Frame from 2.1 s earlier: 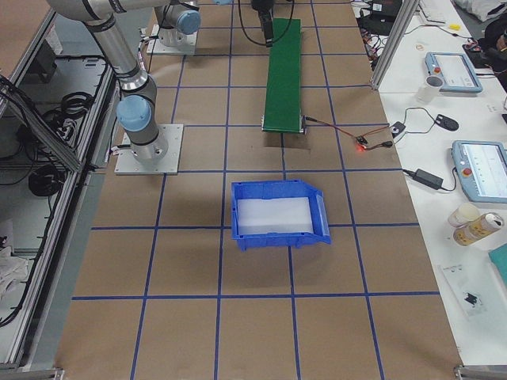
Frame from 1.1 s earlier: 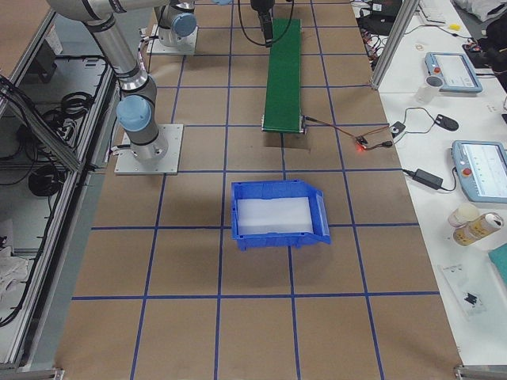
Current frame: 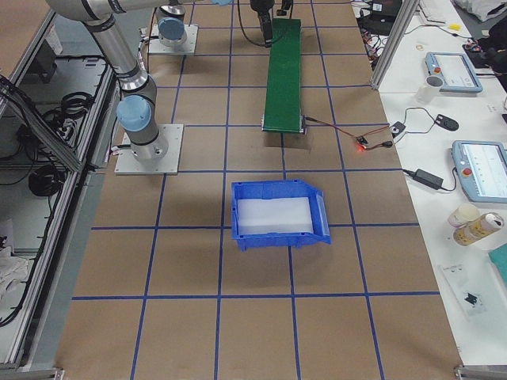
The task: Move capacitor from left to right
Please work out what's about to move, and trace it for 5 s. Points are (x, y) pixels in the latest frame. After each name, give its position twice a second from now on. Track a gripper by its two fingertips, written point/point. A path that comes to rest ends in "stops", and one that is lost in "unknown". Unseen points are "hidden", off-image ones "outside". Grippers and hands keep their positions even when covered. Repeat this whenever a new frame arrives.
robot's left gripper: (278, 6)/(279, 9) (280, 13)/(281, 17) (282, 16)/(282, 20) (278, 6)/(280, 16) outside/(274, 2) outside outside stops
robot's right gripper: (265, 33)/(269, 47) (266, 34)/(270, 49) (279, 49)/(283, 64) (285, 78)/(286, 95) (283, 86)/(284, 104) (282, 90)/(283, 108) (281, 92)/(282, 110) (281, 93)/(282, 111) stops

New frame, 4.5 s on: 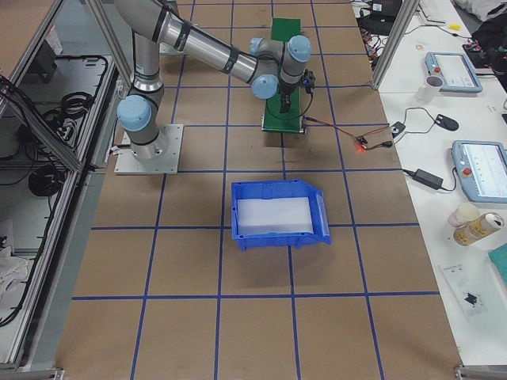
small dark cylindrical capacitor: hidden hidden hidden hidden hidden hidden (280, 102) (282, 104) (294, 112) (292, 143) (289, 173)
robot's right gripper: (280, 94)/(282, 112) (281, 97)/(282, 114) (280, 97)/(282, 114) (280, 95)/(280, 112) (279, 87)/(279, 103) (278, 86)/(277, 102) (277, 91)/(277, 104) (278, 102)/(279, 107) (290, 109)/(291, 114) (290, 137)/(292, 144) (286, 190)/(290, 197)

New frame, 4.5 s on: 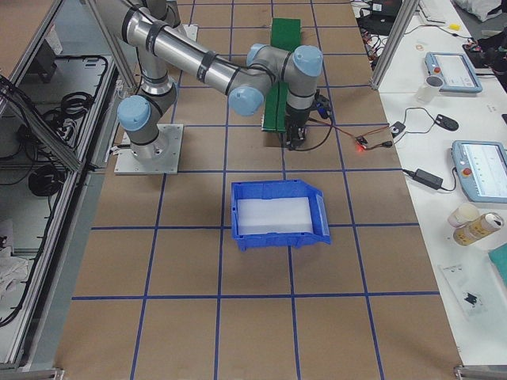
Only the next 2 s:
small dark cylindrical capacitor: (292, 145) (288, 175) (285, 205) (283, 218) (283, 218)
robot's right gripper: (289, 140)/(292, 146) (286, 193)/(290, 200) (281, 214)/(285, 222) (277, 187)/(288, 206) (278, 115)/(287, 134)

